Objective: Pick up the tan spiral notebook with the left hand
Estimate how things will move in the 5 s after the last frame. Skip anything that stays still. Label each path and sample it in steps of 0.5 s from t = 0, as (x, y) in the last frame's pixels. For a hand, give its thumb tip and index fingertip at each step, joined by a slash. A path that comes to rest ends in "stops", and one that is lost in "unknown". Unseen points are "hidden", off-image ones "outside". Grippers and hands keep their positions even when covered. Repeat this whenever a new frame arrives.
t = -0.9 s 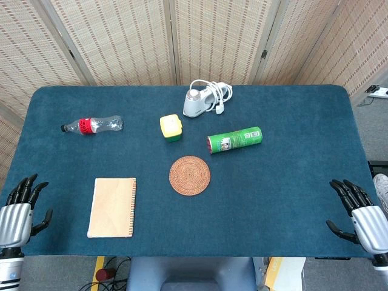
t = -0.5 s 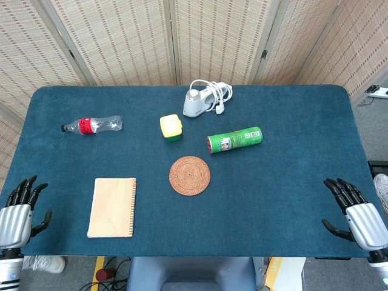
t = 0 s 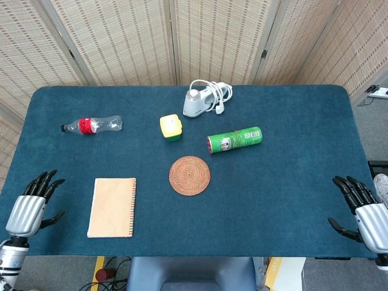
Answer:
tan spiral notebook: (112, 207) (112, 207) (112, 207) (115, 207) (122, 206) (129, 203) (141, 198) (150, 196) (144, 198) (133, 204) (134, 209)
left robot hand: (64, 212)/(64, 180) (72, 212)/(78, 181) (81, 213)/(91, 184) (92, 215)/(104, 188) (100, 216)/(112, 189) (108, 214)/(119, 187) (120, 206)/(130, 185) (134, 203)/(147, 186) (133, 203)/(144, 193) (130, 203)/(137, 201) (128, 203)/(134, 198)

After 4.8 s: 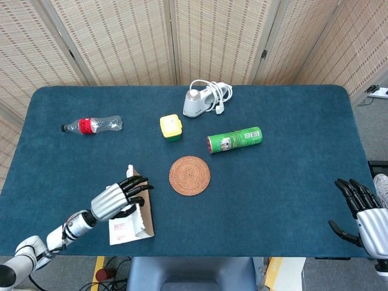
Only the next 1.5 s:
tan spiral notebook: (131, 210) (139, 209) (148, 208) (153, 207)
left robot hand: (135, 207)/(142, 205) (117, 199)/(122, 187) (98, 190)/(102, 169) (87, 186)/(90, 159)

